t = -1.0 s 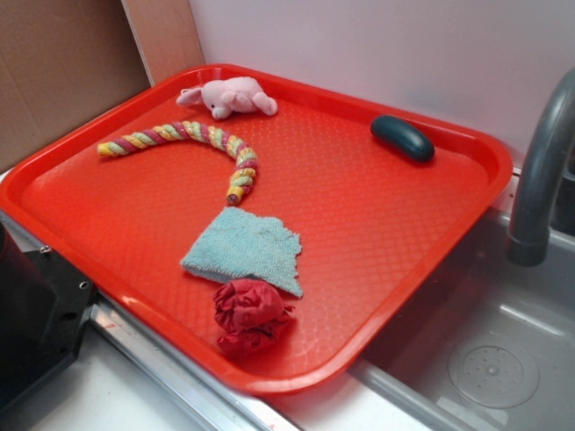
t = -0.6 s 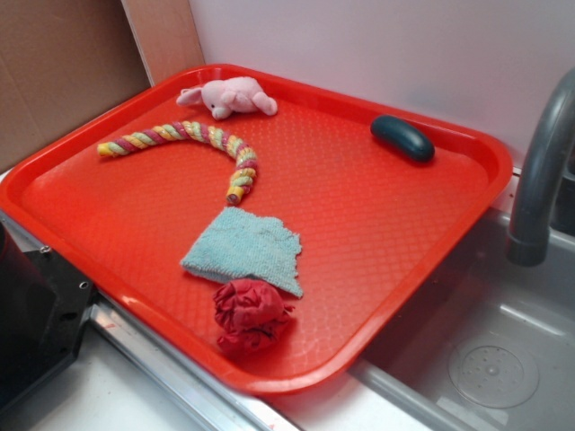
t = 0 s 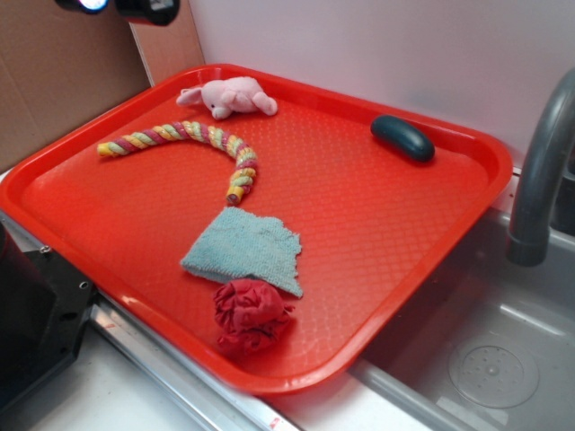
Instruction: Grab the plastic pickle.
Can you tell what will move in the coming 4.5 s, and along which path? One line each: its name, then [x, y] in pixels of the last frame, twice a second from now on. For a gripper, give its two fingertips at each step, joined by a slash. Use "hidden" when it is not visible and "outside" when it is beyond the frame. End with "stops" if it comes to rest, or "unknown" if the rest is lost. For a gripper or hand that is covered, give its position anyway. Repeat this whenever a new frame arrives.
dark green plastic pickle: [402, 137] [402, 137] [402, 137] [402, 137] [402, 137] [401, 137] [365, 129] [342, 123] [342, 121] [336, 120]
robot's right gripper: [106, 19]/[161, 27] [107, 18]/[162, 27] [230, 87]/[297, 78] [300, 116]/[367, 109] [363, 136]/[435, 134] [372, 147]/[442, 148] [323, 148]/[388, 145] [305, 135]/[368, 132] [313, 133]/[365, 132] [314, 133]/[354, 131]

